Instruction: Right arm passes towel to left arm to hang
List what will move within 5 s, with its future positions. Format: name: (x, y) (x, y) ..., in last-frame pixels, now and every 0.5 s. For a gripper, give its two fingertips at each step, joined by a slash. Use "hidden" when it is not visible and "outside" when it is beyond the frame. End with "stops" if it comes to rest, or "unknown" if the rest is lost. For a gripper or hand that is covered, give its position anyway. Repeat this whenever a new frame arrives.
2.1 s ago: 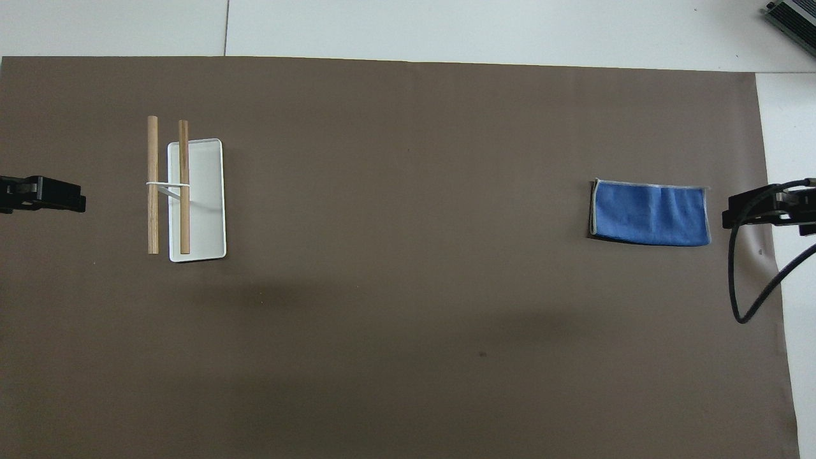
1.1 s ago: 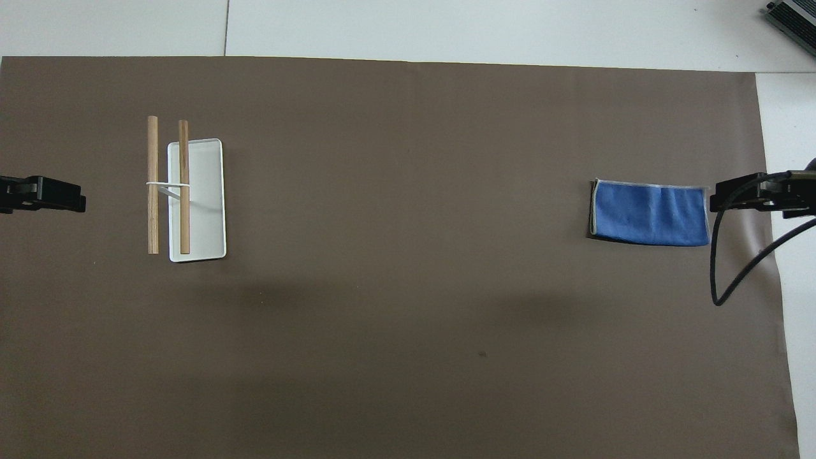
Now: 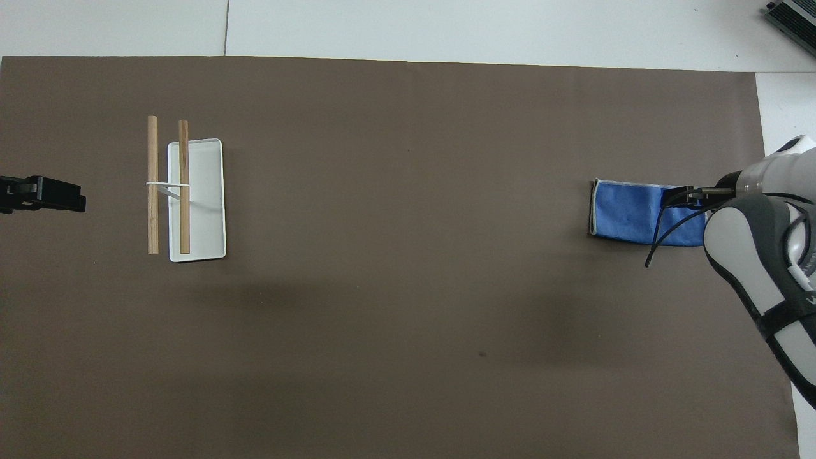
blue towel: (650, 213) (650, 213) (650, 213) (651, 211) (651, 210) (639, 202) (612, 196) (553, 190) (493, 201) (443, 205) (422, 198)
robot's left gripper: (77, 203)/(8, 205) (77, 203)/(8, 205) (77, 203)/(8, 205) (77, 203)/(8, 205) (77, 203)/(8, 205) (81, 203)/(12, 204) (93, 204)/(25, 203) (127, 213)/(67, 222) (215, 185)/(175, 221) (278, 154)/(264, 207) (327, 149)/(330, 205)
robot's right gripper: (712, 206)/(664, 202) (693, 213)/(649, 210) (682, 214)/(640, 213) (670, 212)/(645, 211) (660, 211)/(653, 210) (660, 199)/(652, 199) (628, 193)/(621, 192) (567, 190)/(561, 188) (516, 202)/(510, 199) (461, 210)/(455, 206) (441, 199)/(436, 194)

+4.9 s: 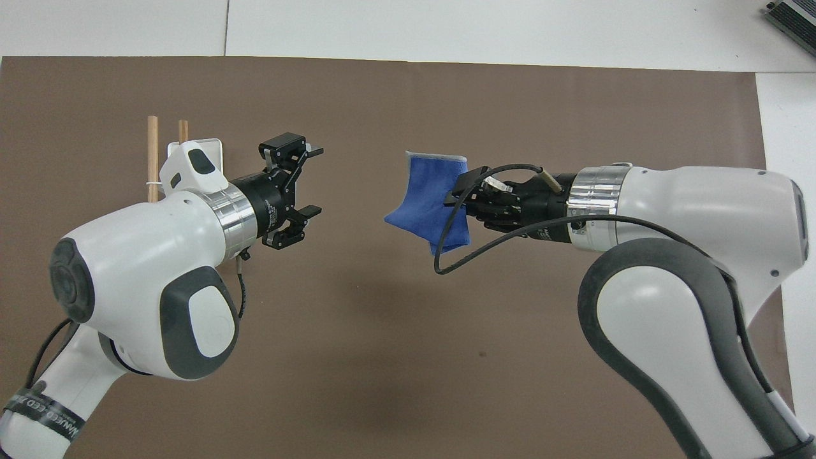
blue towel: (430, 201) (404, 190) (392, 194) (390, 194) (388, 194) (391, 195) (367, 194) (305, 181) (250, 170) (205, 163) (188, 178)
robot's left gripper: (317, 148)/(317, 203) (356, 158)/(363, 215) (367, 163)/(374, 215) (358, 160)/(362, 197) (352, 164)/(353, 182) (355, 175)/(355, 177) (351, 173)/(351, 174) (293, 147)/(293, 148) (207, 131)/(207, 132) (190, 123)/(189, 124) (166, 134)/(165, 135)
robot's right gripper: (449, 203)/(443, 197) (424, 192)/(419, 186) (408, 196)/(403, 190) (408, 196)/(403, 189) (408, 196)/(403, 189) (409, 195)/(404, 189) (431, 202)/(408, 177) (518, 183)/(479, 152) (604, 196)/(554, 173) (680, 207)/(617, 189) (724, 221)/(656, 207)

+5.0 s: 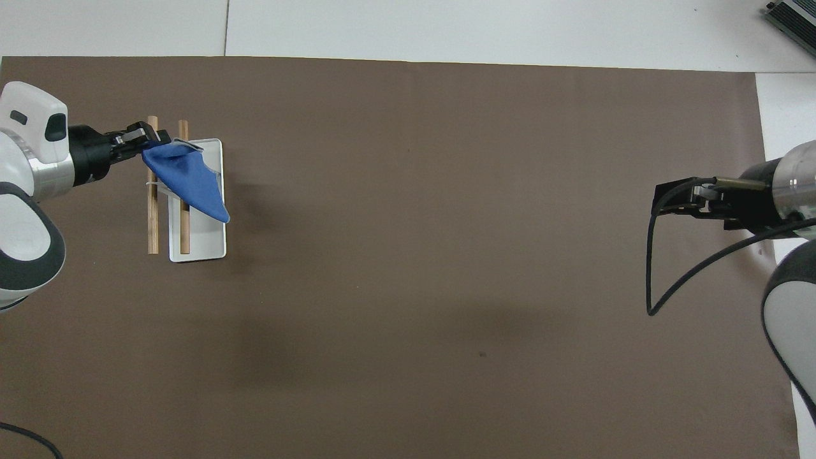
blue towel: (187, 179) (171, 180) (160, 182) (159, 187) (180, 189) stops
robot's left gripper: (164, 135)/(163, 135) (128, 143)/(127, 143) (100, 151)/(99, 151) (97, 172)/(96, 172) (107, 170)/(79, 179) (102, 177)/(66, 183) (22, 183)/outside (30, 209)/outside (66, 207)/outside (73, 190)/outside (80, 188)/(2, 186)
robot's right gripper: (725, 221)/(657, 207) (734, 218)/(666, 205) (731, 216)/(663, 203) (745, 213)/(678, 204) (747, 211)/(679, 202) (752, 211)/(684, 201) (754, 210)/(687, 204) (758, 211)/(690, 204) (761, 215)/(693, 208) (760, 219)/(692, 215) (761, 219)/(693, 216)

